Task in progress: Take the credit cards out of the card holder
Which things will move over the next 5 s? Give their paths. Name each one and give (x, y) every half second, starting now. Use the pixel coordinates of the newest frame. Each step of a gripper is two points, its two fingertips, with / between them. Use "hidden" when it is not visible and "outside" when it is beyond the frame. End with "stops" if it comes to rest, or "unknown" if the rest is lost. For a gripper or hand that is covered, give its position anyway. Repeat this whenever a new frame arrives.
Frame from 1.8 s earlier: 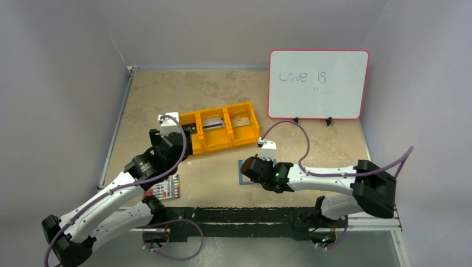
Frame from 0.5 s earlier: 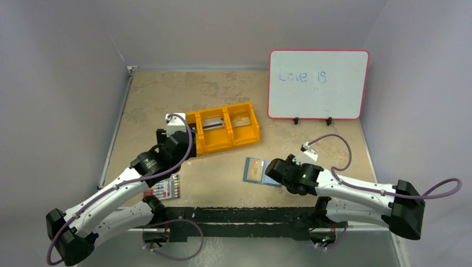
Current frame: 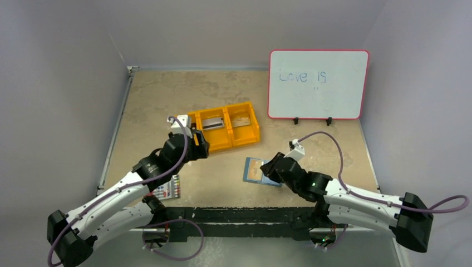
robot's left gripper: (193, 145)/(209, 144) (230, 165)/(242, 167) (239, 167)/(251, 169) (244, 169)/(252, 171) (248, 170)/(252, 171) (252, 171)/(253, 171) (252, 170)/(253, 170) (246, 170)/(246, 170) (229, 168)/(236, 169) (243, 169)/(249, 170) (245, 172)/(250, 172)
robot's right gripper: (262, 166)/(265, 168) (263, 167)/(265, 169) (263, 166)/(265, 167) (262, 167)/(264, 169) (262, 166)/(263, 167) (266, 168)/(266, 168) (269, 170)/(269, 170) (268, 171)/(268, 171) (260, 172)/(260, 172) stops

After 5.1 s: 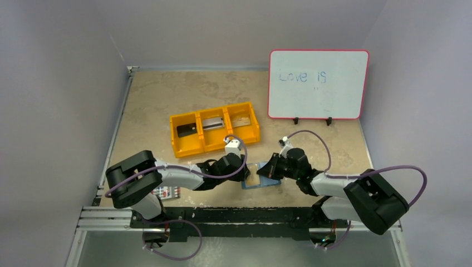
gold credit card: (252, 176) (254, 173) (258, 173) (258, 173) (257, 173) (257, 173) (258, 173) (262, 171) (266, 164) (271, 157) (269, 156)
robot's left gripper: (245, 172)/(250, 172) (246, 170)/(248, 170) (246, 169)/(248, 169) (244, 169)/(247, 170) (250, 170)/(255, 170) (250, 170)/(254, 171) (251, 170)/(254, 170) (251, 170)/(253, 170) (250, 170)/(253, 170) (244, 167)/(248, 168) (236, 160)/(243, 161)
robot's right gripper: (257, 171)/(257, 171) (260, 170)/(260, 170) (264, 168)/(264, 168) (263, 170)/(263, 170) (261, 171)/(261, 171) (262, 169)/(262, 169) (260, 169)/(263, 170) (263, 169)/(263, 169) (269, 167)/(269, 167) (275, 154)/(275, 154) (269, 165)/(269, 165)

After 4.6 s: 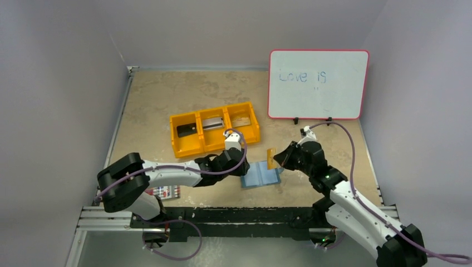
gold credit card: (271, 159) (268, 155) (265, 152) (264, 139) hidden hidden hidden hidden hidden hidden hidden
robot's left gripper: (244, 165)/(249, 166) (229, 158)/(238, 159) (198, 146)/(214, 146) (175, 140)/(196, 140) (174, 143)/(195, 143) (168, 140)/(190, 140) stops
robot's right gripper: (275, 156)/(275, 156) (268, 166)/(268, 166) (263, 162)/(263, 162) (270, 138)/(270, 138) (260, 114)/(260, 114) (246, 118)/(246, 118) (240, 119)/(240, 119) (239, 119)/(239, 119) (238, 116)/(238, 116) (238, 116)/(238, 115) (238, 118)/(238, 110)

